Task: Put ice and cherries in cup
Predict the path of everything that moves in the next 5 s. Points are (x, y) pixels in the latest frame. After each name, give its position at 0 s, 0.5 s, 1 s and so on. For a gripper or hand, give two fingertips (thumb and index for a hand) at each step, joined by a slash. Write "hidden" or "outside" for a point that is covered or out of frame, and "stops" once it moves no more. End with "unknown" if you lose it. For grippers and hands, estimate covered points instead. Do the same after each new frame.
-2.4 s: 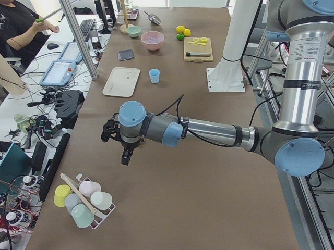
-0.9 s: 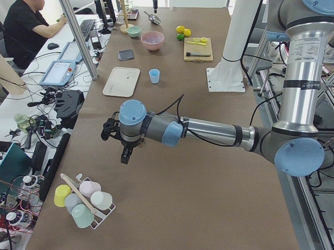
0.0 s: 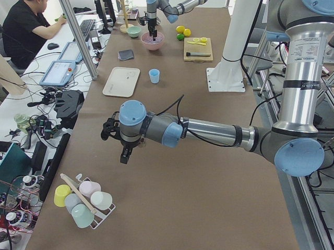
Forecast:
clear ice cube: (154, 42) (154, 42) (154, 42) (153, 41) (151, 40) (152, 47) (153, 55) (153, 61) (153, 66) hidden hidden
robot's right gripper: (154, 42)/(151, 37) (154, 43)/(152, 40) (155, 44)/(153, 41) (155, 44)/(154, 43) (151, 40)/(150, 38) (151, 48)/(151, 46) (155, 61)/(155, 59) (153, 66)/(153, 64) (154, 67)/(154, 64) (154, 59)/(154, 52) (154, 43)/(152, 37)

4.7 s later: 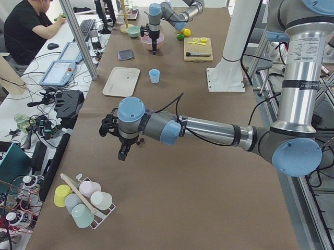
robot's right gripper: (154, 50)/(153, 44) (155, 40)/(153, 34) (156, 41)/(153, 35) (156, 43)/(154, 37) (156, 43)/(154, 39) (154, 39)/(153, 37) (154, 44)/(154, 42) (155, 63)/(156, 60) (155, 69)/(155, 67) (155, 69)/(156, 62) (154, 53)/(154, 46)

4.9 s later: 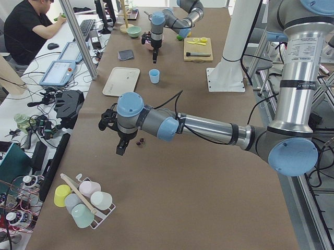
robot's right gripper: (154, 58)/(155, 51) (154, 45)/(154, 38) (153, 39)/(151, 33) (149, 40)/(145, 34) (149, 42)/(143, 36) (150, 44)/(145, 39) (148, 43)/(146, 41) (148, 42)/(146, 41) (148, 43)/(145, 40) (148, 43)/(146, 41) (147, 39)/(145, 37)

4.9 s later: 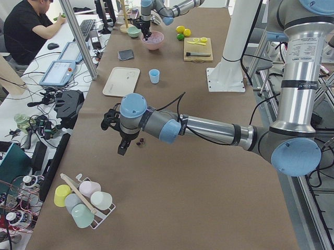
clear ice cube: (146, 40) (151, 44) (154, 50) (155, 58) (156, 66) hidden hidden hidden hidden hidden hidden
hand on the right: outside outside outside outside (55, 19)/(57, 18) (55, 19)/(57, 18) (54, 20)/(57, 19) (53, 21)/(55, 22) (50, 25)/(53, 25) stops
robot's left gripper: (123, 152)/(132, 135) (123, 151)/(131, 135) (122, 151)/(131, 134) (122, 151)/(131, 134) (122, 151)/(131, 135) (122, 150)/(130, 134) (125, 142)/(132, 127) (129, 139)/(135, 125) (128, 138)/(134, 125) (124, 142)/(130, 129) (127, 143)/(133, 131)
robot's right gripper: (147, 41)/(145, 39) (150, 41)/(149, 39) (158, 57)/(158, 55) (157, 66)/(157, 64) (157, 67)/(156, 65) (157, 67)/(156, 60) (153, 49)/(152, 43) (148, 18)/(147, 13) outside (169, 1)/outside (169, 1)/outside

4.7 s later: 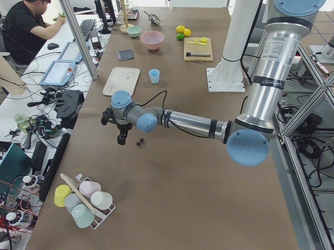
dark red cherries: (140, 142) (140, 142) (140, 142) (140, 142) (140, 142) (140, 142) (140, 136) (138, 118) (136, 99) (139, 81) (150, 71)
robot's left gripper: (124, 144)/(130, 130) (129, 143)/(136, 131) (132, 146)/(138, 135) (134, 145)/(139, 135) (137, 145)/(142, 135) (139, 146)/(142, 139) (140, 144)/(142, 140) (135, 138)/(137, 135) (125, 109)/(126, 106) (140, 81)/(139, 78) (150, 70)/(150, 68)

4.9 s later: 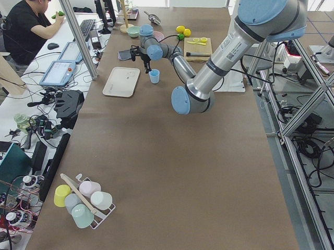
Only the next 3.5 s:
robot's left gripper: (149, 71)/(149, 69) (152, 71)/(150, 66) (151, 78)/(149, 68) (132, 107)/(132, 96) (119, 150)/(122, 134) (123, 164)/(126, 145) (129, 171)/(132, 152) (132, 171)/(135, 151)

